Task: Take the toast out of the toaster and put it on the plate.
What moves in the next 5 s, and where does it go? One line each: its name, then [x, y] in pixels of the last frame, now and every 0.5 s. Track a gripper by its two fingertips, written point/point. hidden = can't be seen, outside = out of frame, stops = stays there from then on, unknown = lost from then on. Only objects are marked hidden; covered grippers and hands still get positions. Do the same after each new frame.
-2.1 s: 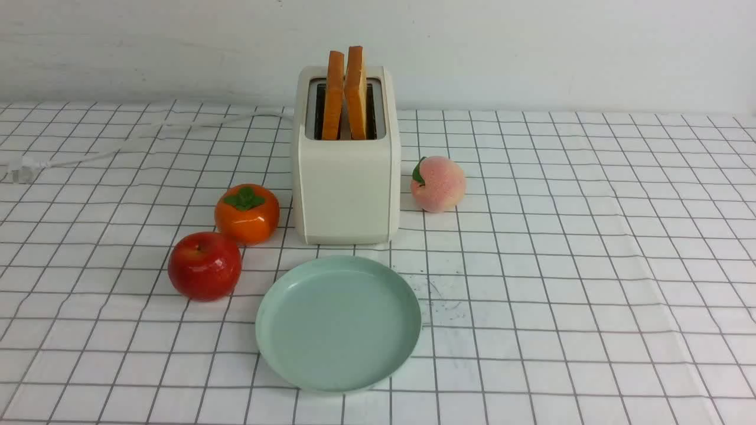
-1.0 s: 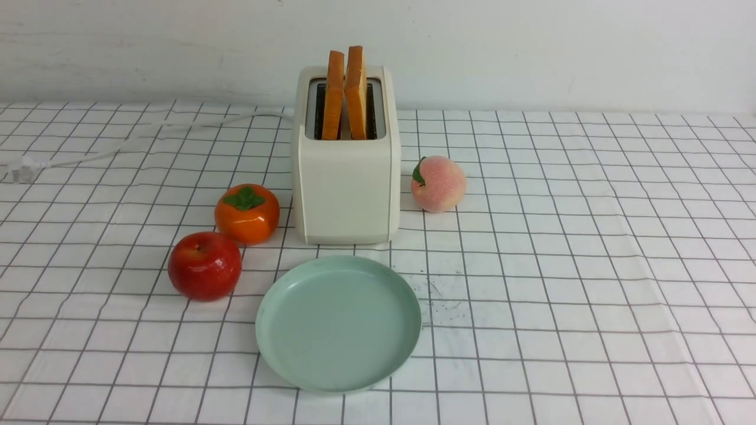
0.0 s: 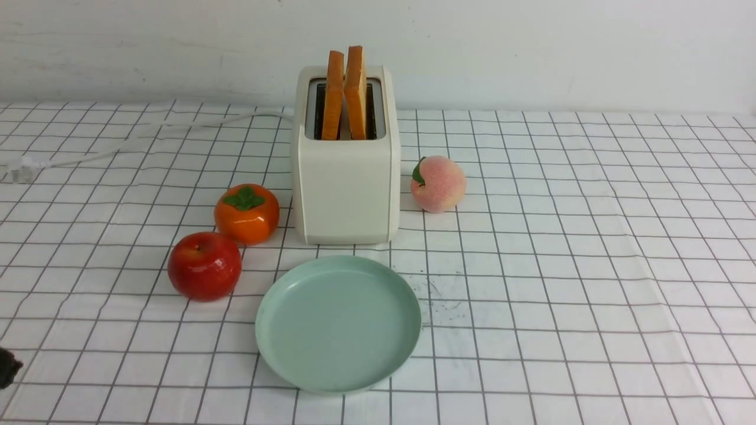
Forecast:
robot's left gripper: outside [137, 282]/[137, 282] [292, 86]/[293, 86] [326, 56]/[350, 53] [317, 62]/[337, 63] [320, 56]/[340, 57] [327, 55]/[347, 55] [332, 60]/[352, 59] [329, 63]/[356, 62] [327, 70]/[355, 70] [329, 73]/[346, 74]

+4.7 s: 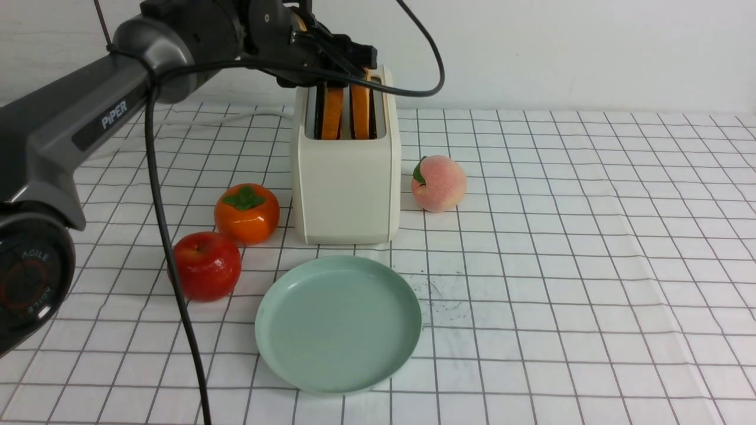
toast slice: [333, 104] [325, 104] [305, 74] [286, 44] [292, 79] [335, 213] [337, 293] [341, 294] [350, 306] [349, 309] [342, 313]
robot's left gripper: [325, 74]/[352, 74] [331, 73]/[343, 73] [323, 49]/[331, 50] outside [310, 57]/[319, 56] [355, 229]/[362, 228] [305, 232]/[310, 230] [346, 248]/[350, 245] [341, 259]/[346, 257] [338, 263]/[343, 259] [329, 268]/[351, 255]

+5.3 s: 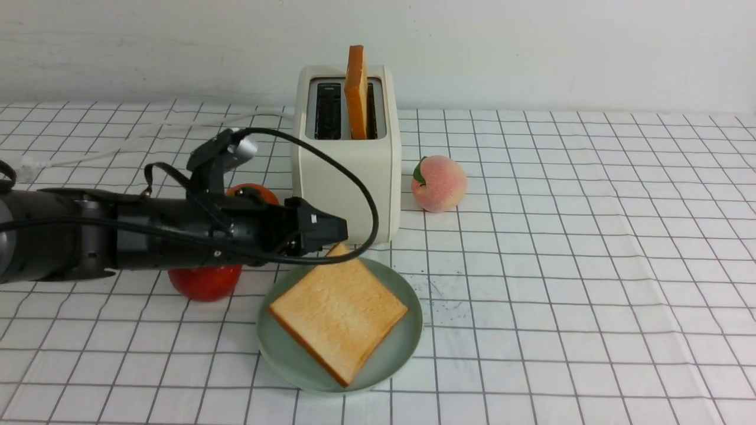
robot's left gripper: [321, 237]/[345, 231] [302, 151]/[306, 151] [121, 136]/[121, 136] [7, 303]/[7, 303] outside [60, 224]/[60, 224] [68, 226]/[68, 226] [68, 227]/[68, 227] [68, 232]/[68, 232] [68, 233]/[68, 233] [77, 241]/[78, 241]
robot's right gripper: outside outside outside outside outside outside outside outside [627, 292]/[628, 292] [387, 96]/[400, 95] [332, 79]/[375, 71]

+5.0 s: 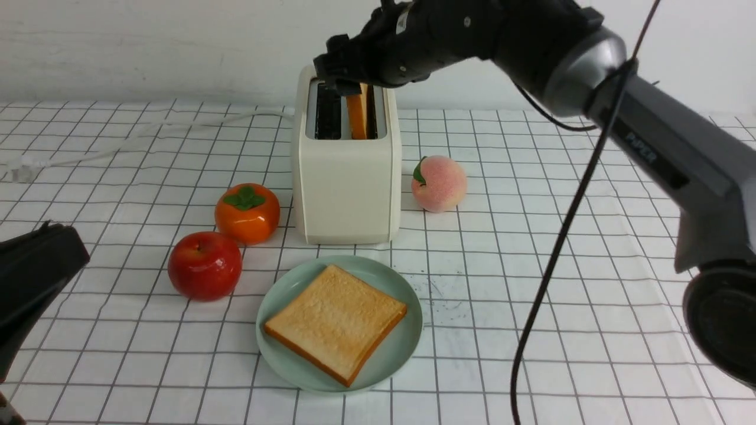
toast slice: [357, 102] [361, 74] [369, 24] [372, 78] [371, 225] [349, 297] [307, 305] [306, 309] [308, 311] [312, 286] [311, 298]
robot's left gripper: [75, 239]/[76, 239] [80, 243]/[80, 243] [80, 243]/[80, 243] [80, 243]/[80, 244] [88, 251]/[89, 252] [91, 255]/[93, 255] [94, 257]/[95, 258] [96, 260]/[98, 260] stops
robot's right gripper: [330, 76]/[374, 69] [348, 98]/[363, 94] [355, 43]/[366, 40] outside [525, 178]/[535, 176] [343, 264]/[351, 260] [328, 288]/[336, 284] [327, 288]/[335, 285] [329, 295]/[337, 291] [329, 274]/[336, 270] [332, 283]/[340, 280]

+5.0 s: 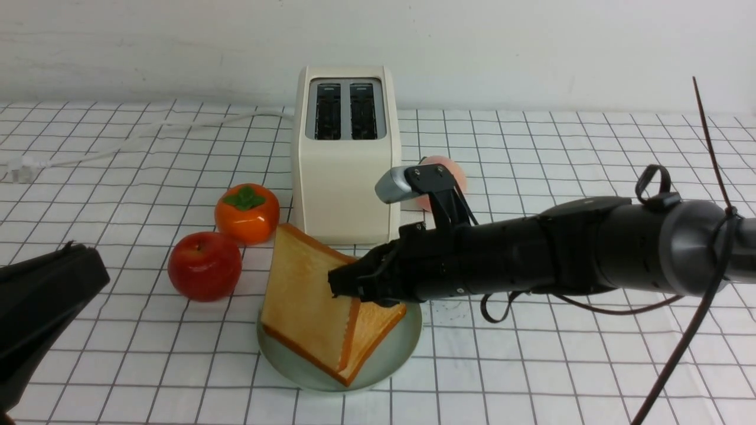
toast slice: [311, 299] [323, 301] [335, 303] stops
robot's left gripper: [96, 260]/[100, 262] [101, 266]/[105, 267] [102, 267]/[106, 268] [72, 238]/[76, 239] [92, 310]/[92, 310] [120, 381]/[120, 381] [120, 381]/[120, 381] [120, 381]/[120, 381] [120, 380]/[120, 380] [120, 380]/[120, 380] [24, 352]/[24, 352]
robot's right gripper: [332, 283]/[340, 280] [342, 276]/[372, 266] [366, 271]/[402, 248] [397, 217]/[398, 217] [660, 333]/[662, 332] outside outside outside stops

